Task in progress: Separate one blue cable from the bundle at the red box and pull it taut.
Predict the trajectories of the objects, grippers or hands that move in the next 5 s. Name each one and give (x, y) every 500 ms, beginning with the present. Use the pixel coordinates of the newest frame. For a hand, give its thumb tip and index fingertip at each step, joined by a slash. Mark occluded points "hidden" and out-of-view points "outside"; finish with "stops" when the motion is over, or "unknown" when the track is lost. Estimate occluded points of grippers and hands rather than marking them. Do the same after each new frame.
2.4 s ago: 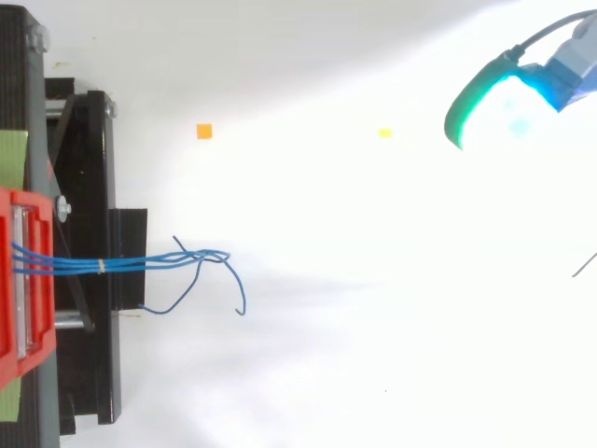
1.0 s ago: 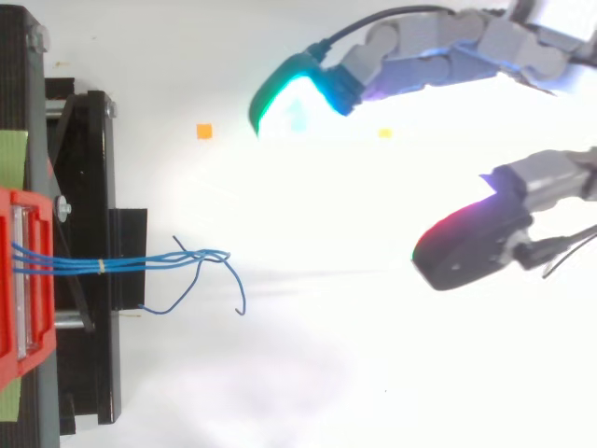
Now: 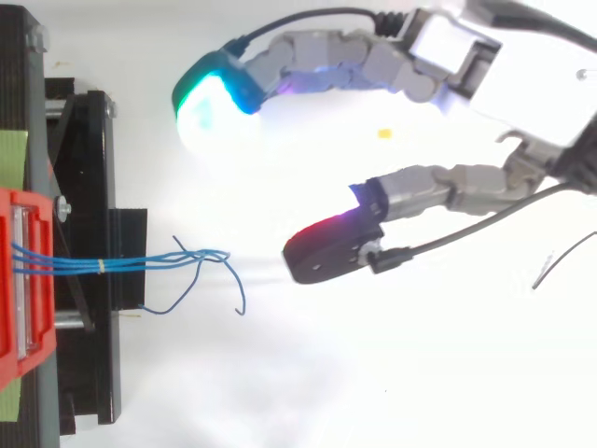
blue cable: (149, 259) (149, 259) (149, 259) (149, 261) (151, 267) (160, 269) (171, 267) (149, 272) (157, 273) (161, 279) (164, 283)
blue cable with tape marker: (135, 264) (135, 264) (135, 264) (136, 266) (138, 271) (146, 272) (153, 270) (132, 274) (141, 275) (145, 282) (149, 287)
blue cable: (141, 269) (141, 269) (141, 269) (141, 270) (143, 275) (148, 276) (154, 273) (134, 279) (141, 279) (145, 286) (149, 291)
robot hand with glowing fingertips: (280, 237)/(193, 145) (205, 257)/(136, 195) (193, 317)/(125, 223) (186, 347)/(116, 266) (181, 358)/(112, 293) (172, 341)/(118, 300) (161, 327)/(121, 303) (136, 315)/(109, 303) (137, 321)/(114, 307) (136, 323)/(115, 316) (137, 309)/(121, 321)

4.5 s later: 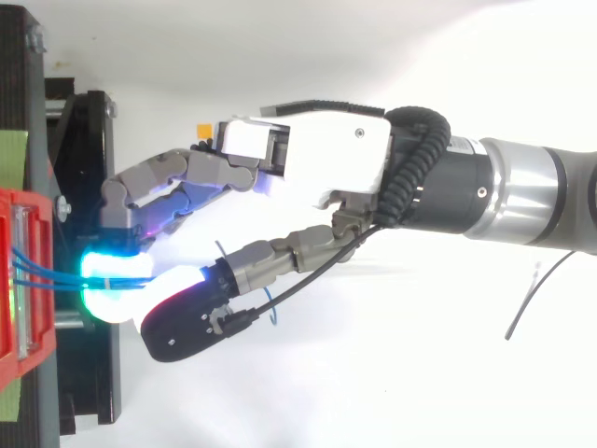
blue cable: (161, 279) (164, 283) (165, 276) (157, 291) (159, 301) (155, 305) (151, 307) (157, 307) (162, 311) (159, 314) (156, 315)
blue cable with tape marker: (145, 282) (149, 287) (146, 280) (142, 294) (150, 303) (143, 305) (137, 306) (159, 311) (159, 314) (159, 318) (157, 319)
blue cable: (145, 286) (149, 291) (146, 285) (141, 299) (145, 311) (140, 311) (132, 308) (145, 315) (147, 318) (149, 323) (147, 323)
robot hand with glowing fingertips: (136, 323)/(115, 316) (137, 309)/(121, 321) (130, 303)/(118, 315) (138, 328)/(126, 325) (158, 364)/(133, 336) (155, 361)/(139, 338) (158, 367)/(146, 340) (172, 387)/(156, 342) (150, 369)/(157, 344) (177, 389)/(161, 348) (176, 393)/(164, 349)

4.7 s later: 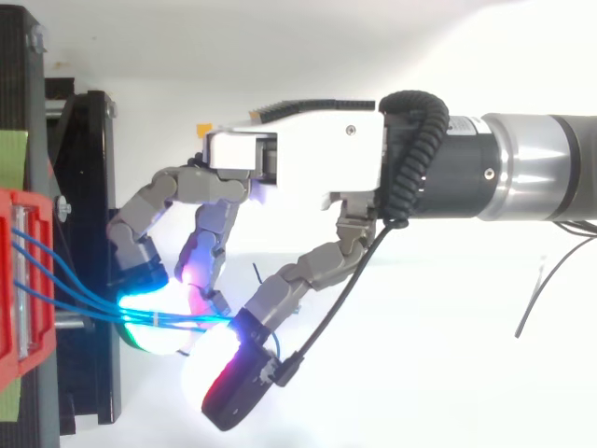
blue cable: (158, 315) (156, 315) (157, 315) (170, 319) (173, 324) (175, 325) (177, 326) (179, 327) (172, 326) (174, 318) (171, 329)
blue cable with tape marker: (160, 319) (155, 319) (155, 319) (173, 324) (173, 328) (175, 329) (177, 330) (178, 331) (170, 329) (164, 322) (174, 334)
blue cable: (149, 325) (146, 322) (145, 322) (159, 329) (161, 332) (163, 334) (164, 335) (166, 337) (160, 335) (146, 323) (157, 337)
robot hand with glowing fingertips: (188, 397)/(163, 350) (169, 390)/(165, 349) (160, 388)/(167, 349) (189, 408)/(172, 352) (149, 387)/(165, 357) (153, 391)/(169, 360) (157, 395)/(172, 362) (160, 399)/(175, 364) (156, 389)/(160, 365) (182, 400)/(177, 360) (162, 404)/(173, 368)

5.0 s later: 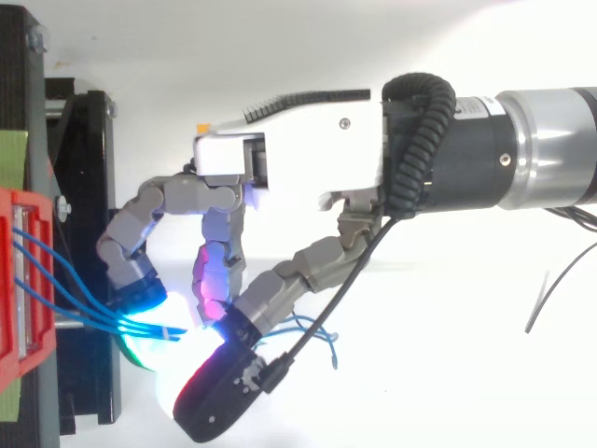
blue cable: (171, 329) (165, 329) (159, 328) (166, 332) (167, 339) (164, 343) (166, 341) (174, 336) (181, 331) stops
blue cable with tape marker: (174, 334) (165, 332) (156, 329) (165, 336) (165, 342) (166, 348) (169, 350) (165, 344) (162, 339) stops
blue cable: (157, 337) (151, 333) (145, 329) (148, 336) (148, 341) (150, 348) (155, 350) (156, 343) (158, 336) stops
robot hand with glowing fingertips: (162, 404)/(173, 368) (163, 404)/(174, 366) (163, 404)/(174, 365) (171, 407)/(171, 370) (163, 406)/(170, 374) (160, 409)/(170, 377) (164, 411)/(172, 376) (178, 413)/(183, 370) (191, 414)/(193, 365) (192, 414)/(196, 364) (193, 413)/(198, 363)

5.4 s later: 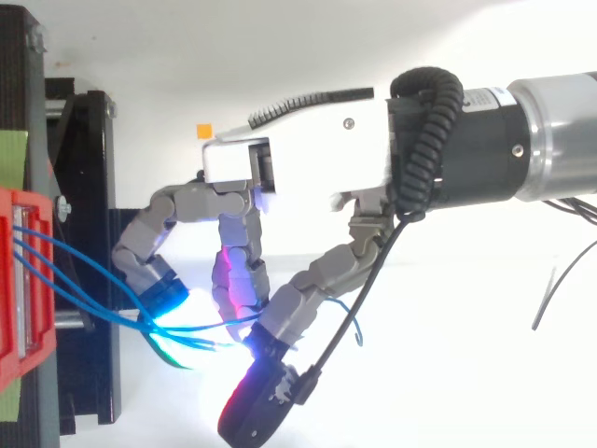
blue cable: (183, 329) (181, 331) (180, 332) (184, 331) (184, 338) (185, 339) (184, 340) (184, 341) (179, 343) (173, 344) (166, 345)
blue cable with tape marker: (164, 337) (168, 342) (166, 347) (162, 356) (156, 367) (153, 368) (152, 369) (152, 370) (150, 372) (146, 374) (143, 376)
blue cable: (160, 336) (161, 339) (161, 340) (161, 340) (160, 346) (157, 348) (157, 350) (157, 352) (154, 355) (151, 357) (147, 360)
robot hand with glowing fingertips: (204, 416)/(201, 362) (191, 416)/(199, 365) (182, 412)/(197, 366) (197, 421)/(202, 366) (184, 413)/(196, 374) (165, 398)/(189, 376) (166, 401)/(189, 377) (167, 404)/(188, 378) (166, 397)/(183, 379) (164, 388)/(176, 381) (163, 380)/(169, 382)

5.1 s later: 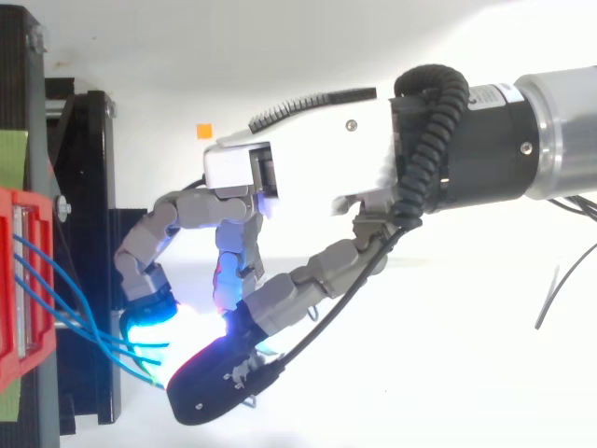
blue cable: (165, 345) (172, 346) (178, 347) (185, 344) (197, 339) (209, 334) (210, 327) (214, 341) (214, 334) (214, 310) (214, 289)
blue cable with tape marker: (143, 376) (140, 377) (139, 377) (136, 364) (131, 345) (126, 325) (136, 333) (125, 319) (125, 307) stops
blue cable: (146, 360) (145, 366) (144, 371) (139, 369) (132, 365) (124, 362) (122, 395) (116, 384) (110, 391) (116, 389) (118, 388)
robot hand with glowing fingertips: (162, 378)/(168, 383) (189, 398)/(179, 382) (181, 403)/(184, 382) (179, 394)/(199, 378) (205, 389)/(226, 369) (230, 384)/(252, 360) (216, 366)/(234, 371) (210, 383)/(217, 393) (226, 374)/(223, 394) (235, 347)/(230, 369) (242, 325)/(231, 344)

